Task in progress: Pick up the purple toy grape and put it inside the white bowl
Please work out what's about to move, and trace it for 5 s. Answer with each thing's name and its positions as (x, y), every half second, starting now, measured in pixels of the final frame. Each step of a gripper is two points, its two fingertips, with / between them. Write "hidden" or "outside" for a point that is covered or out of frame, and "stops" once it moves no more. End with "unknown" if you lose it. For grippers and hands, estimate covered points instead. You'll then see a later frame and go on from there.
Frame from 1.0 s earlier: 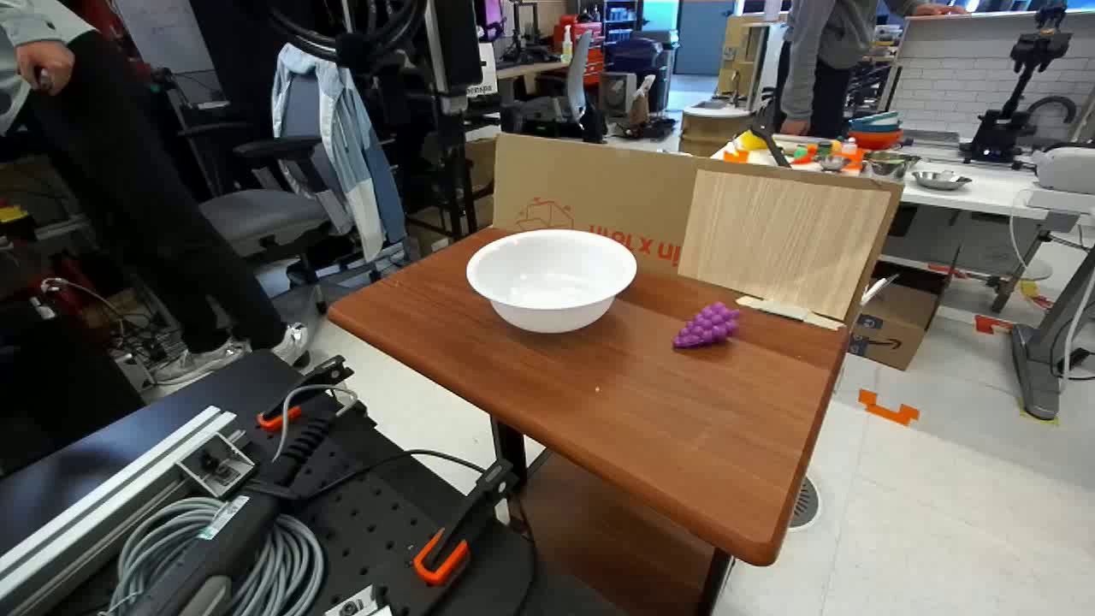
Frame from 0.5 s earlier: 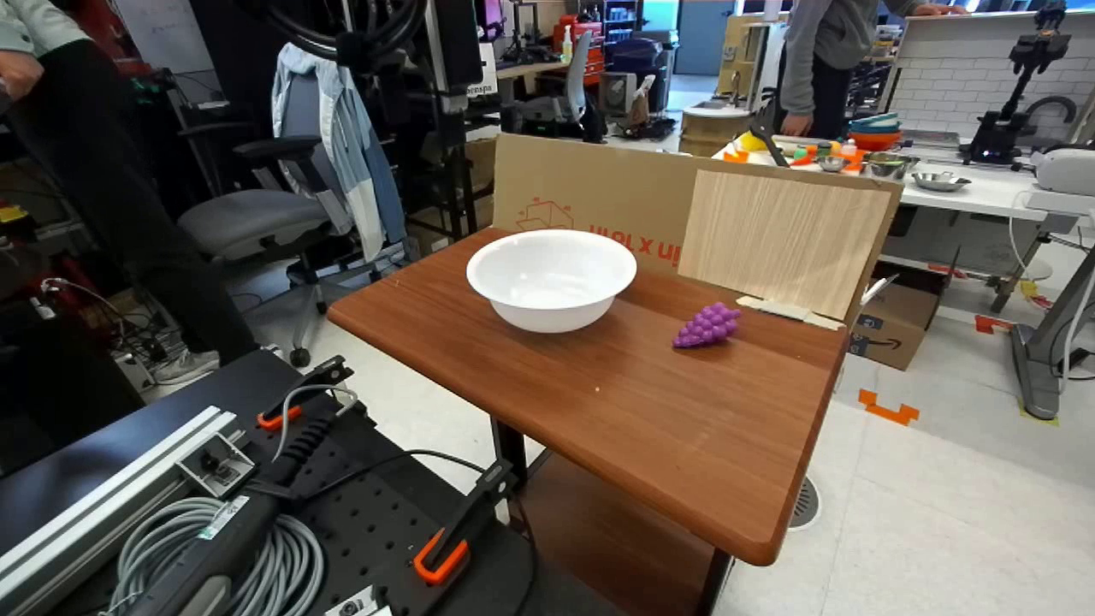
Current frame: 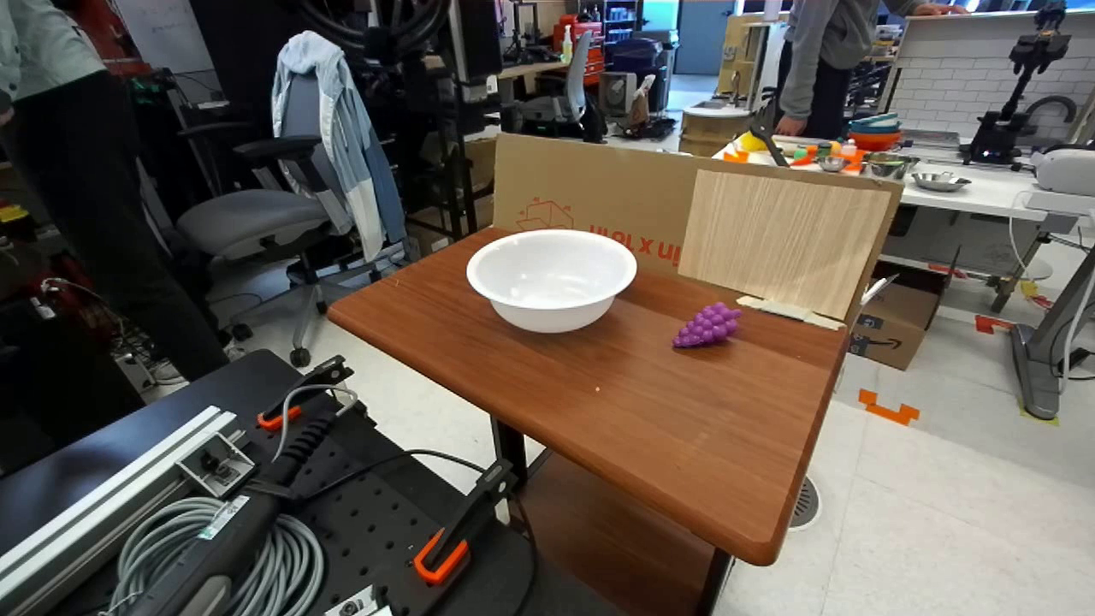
purple toy grape bunch: (707, 325) (707, 325) (707, 325) (707, 325) (706, 325) (704, 326) (688, 272) (659, 169) (594, 183) (555, 208) (572, 241)
gripper: (472, 132)/(424, 109) (613, 200)/(580, 167) (735, 269)/(708, 233) (728, 305)/(706, 273) (730, 353)/(710, 319) (731, 358)/(720, 338) (720, 329)/(710, 309) (690, 190)/(674, 173) (585, 186)/(571, 171) (577, 227)/(564, 210) (599, 255)/(586, 237)

